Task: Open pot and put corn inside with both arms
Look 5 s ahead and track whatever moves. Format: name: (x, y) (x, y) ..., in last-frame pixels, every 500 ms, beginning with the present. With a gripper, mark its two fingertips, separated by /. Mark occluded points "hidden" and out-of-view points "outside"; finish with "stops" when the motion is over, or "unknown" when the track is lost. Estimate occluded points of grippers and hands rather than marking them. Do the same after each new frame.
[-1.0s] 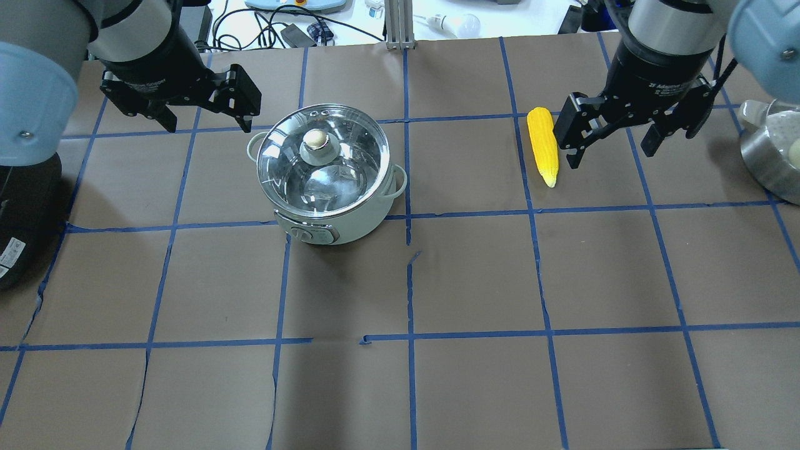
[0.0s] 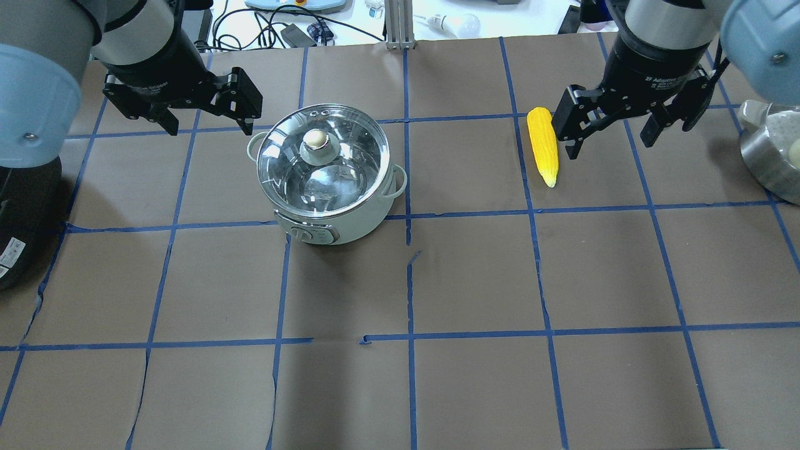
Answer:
glass pot lid: (322, 159) (322, 159) (322, 159) (322, 159) (322, 159) (322, 159) (323, 159) (324, 158) (287, 144) (205, 130) (166, 155)
yellow corn cob: (544, 145) (544, 145) (544, 145) (544, 145) (544, 145) (544, 145) (544, 145) (544, 145) (544, 145) (544, 145) (525, 128)
robot's left gripper: (180, 130)/(248, 128) (181, 130)/(249, 129) (182, 130)/(250, 128) (198, 134)/(263, 129) (244, 120)/(301, 112) (288, 132)/(339, 128) (298, 144)/(343, 141) (309, 145)/(335, 143) (285, 122)/(313, 119) (188, 116)/(215, 113) (138, 143)/(162, 143)
robot's right gripper: (573, 153)/(642, 143) (571, 150)/(643, 145) (569, 149)/(640, 145) (569, 149)/(640, 145) (569, 150)/(640, 146) (562, 151)/(628, 145) (557, 130)/(611, 126) (543, 129)/(588, 126) (532, 140)/(574, 140) (529, 146)/(566, 147) (530, 132)/(548, 133)

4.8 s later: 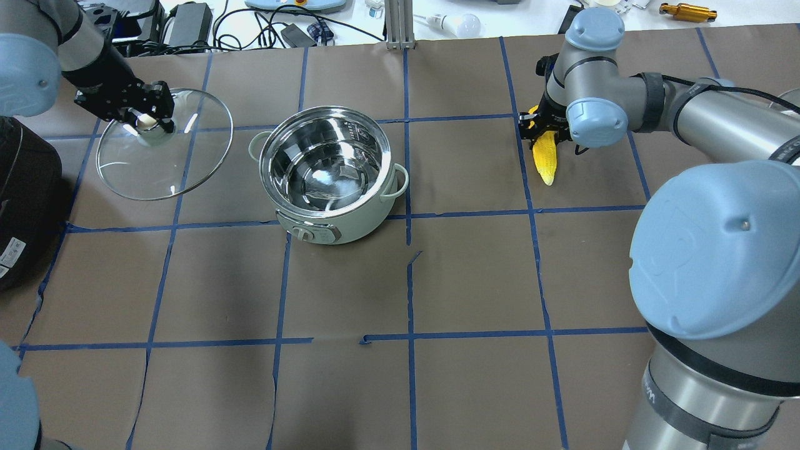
glass pot lid: (165, 144) (167, 172) (171, 180) (174, 187) (178, 193) stops
yellow corn cob: (544, 144) (498, 107) (439, 118) (379, 137) (322, 154) (327, 163) (332, 171) stops
robot's left gripper: (146, 129)/(172, 127) (148, 161)/(171, 161) (157, 177)/(178, 178) (151, 177)/(181, 179) (133, 161)/(175, 163) (108, 148)/(156, 148) (108, 139)/(166, 135) (163, 143)/(227, 136) (173, 145)/(239, 139) (174, 143)/(240, 137) (168, 138)/(235, 132)
robot's right gripper: (533, 145)/(553, 146) (495, 105)/(515, 106) (405, 89)/(424, 91) (341, 130)/(358, 133) (317, 145)/(339, 149) (305, 140)/(352, 147) (364, 105)/(415, 109) (477, 105)/(535, 108) (576, 117)/(643, 119) (590, 122)/(659, 124) (588, 131)/(658, 133)

